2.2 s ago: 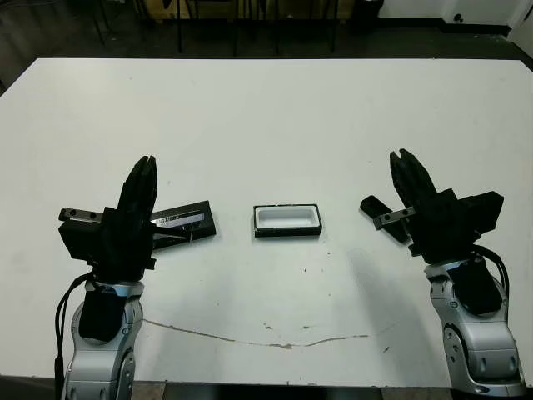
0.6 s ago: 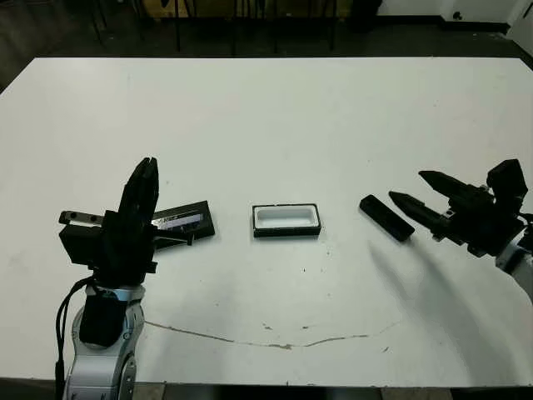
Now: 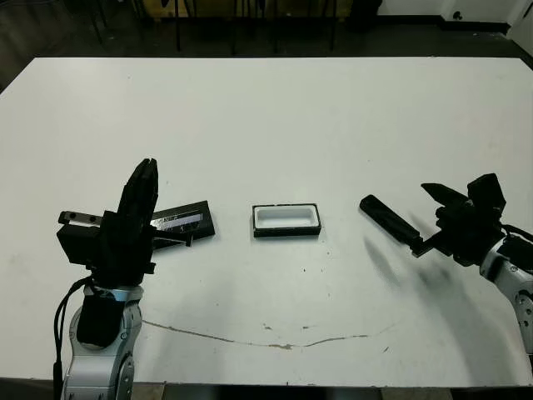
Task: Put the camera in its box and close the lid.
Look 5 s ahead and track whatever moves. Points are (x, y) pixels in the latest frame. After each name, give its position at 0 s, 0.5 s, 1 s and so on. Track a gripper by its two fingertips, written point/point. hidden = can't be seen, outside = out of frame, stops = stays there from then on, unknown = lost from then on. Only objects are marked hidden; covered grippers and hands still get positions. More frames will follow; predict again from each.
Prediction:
small black camera: (386, 218) (386, 218) (386, 218) (386, 218) (384, 218) (382, 200) (339, 184) (301, 191) (295, 214) (294, 215) (288, 216)
left gripper: (147, 158)/(154, 158) (146, 159)/(153, 159) (143, 159)/(151, 159) (143, 160)/(150, 160) (143, 158)/(150, 159) (144, 157)/(152, 158) (148, 158)/(155, 158) (151, 159)/(158, 159) (154, 160)/(161, 160) (157, 161)/(164, 161) (159, 162)/(166, 162)
right gripper: (382, 216)/(421, 185) (370, 223)/(413, 193) (363, 227)/(403, 203) (368, 223)/(394, 207) (371, 224)/(387, 209) (371, 209)/(386, 192) (330, 193)/(339, 174) (295, 200)/(299, 179) (291, 225)/(292, 202) (291, 226)/(290, 204) (285, 226)/(284, 205)

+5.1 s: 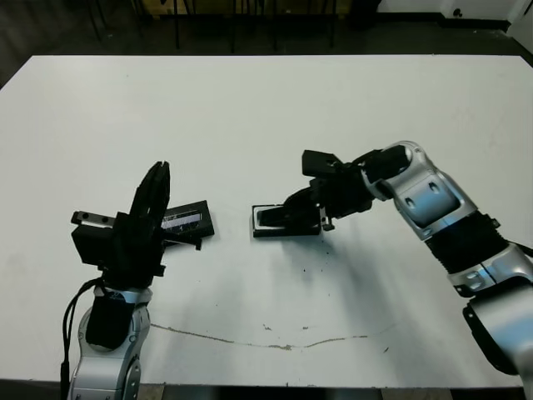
left gripper: (159, 162)/(167, 162) (160, 162)/(167, 162) (159, 162)/(167, 162) (159, 163)/(167, 163) (153, 162)/(161, 162) (136, 152)/(143, 153) (125, 134)/(137, 143) (147, 149)/(165, 174) (165, 171)/(179, 209) (173, 184)/(177, 230) (177, 198)/(180, 245)
right gripper: (284, 226)/(282, 205) (281, 226)/(280, 204) (281, 230)/(280, 201) (306, 230)/(301, 179) (305, 207)/(320, 164) (314, 190)/(333, 162) (332, 180)/(341, 169) (339, 173)/(344, 166) (341, 173)/(346, 167) (344, 176)/(348, 170) (346, 179)/(350, 172)

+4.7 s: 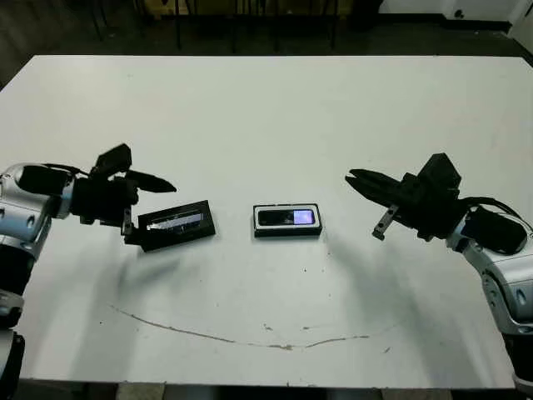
black box lid: (177, 226) (177, 226) (177, 226) (183, 221) (192, 215) (197, 171) (230, 175) (245, 193) (252, 212) (262, 213) (280, 213)
left gripper: (177, 190)/(177, 238) (178, 204)/(182, 249) (170, 209)/(176, 248) (174, 210)/(183, 243) (181, 211)/(194, 237) (183, 168)/(205, 194) (215, 166)/(230, 198) (229, 185)/(242, 214) (238, 203)/(247, 233) (249, 204)/(256, 235) (267, 203)/(272, 234)
right gripper: (345, 177)/(349, 171) (347, 180)/(351, 174) (347, 183)/(351, 177) (345, 185)/(349, 178) (343, 187)/(347, 179) (342, 187)/(346, 181) (346, 180)/(350, 173) (353, 166)/(357, 160) stops

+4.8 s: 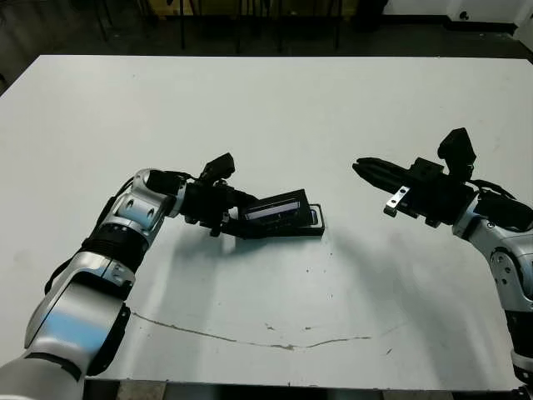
black box lid: (276, 212) (286, 214) (291, 216) (290, 217) stops
left gripper: (262, 203)/(268, 234) (273, 203)/(278, 234) (278, 205)/(283, 236) (277, 206)/(280, 239) (267, 205)/(268, 241) (253, 203)/(251, 245) (239, 200)/(235, 248) (239, 178)/(243, 212) (243, 150)/(257, 165) (260, 151)/(277, 155) (299, 195)/(307, 198)
right gripper: (352, 166)/(356, 159) (354, 166)/(358, 160) (356, 165)/(360, 159) (356, 165)/(361, 159) (355, 166)/(360, 159) (354, 167)/(359, 161) (352, 169)/(358, 163) (355, 165)/(360, 159) (358, 159)/(363, 153) (362, 156)/(368, 150) (369, 155)/(375, 150)

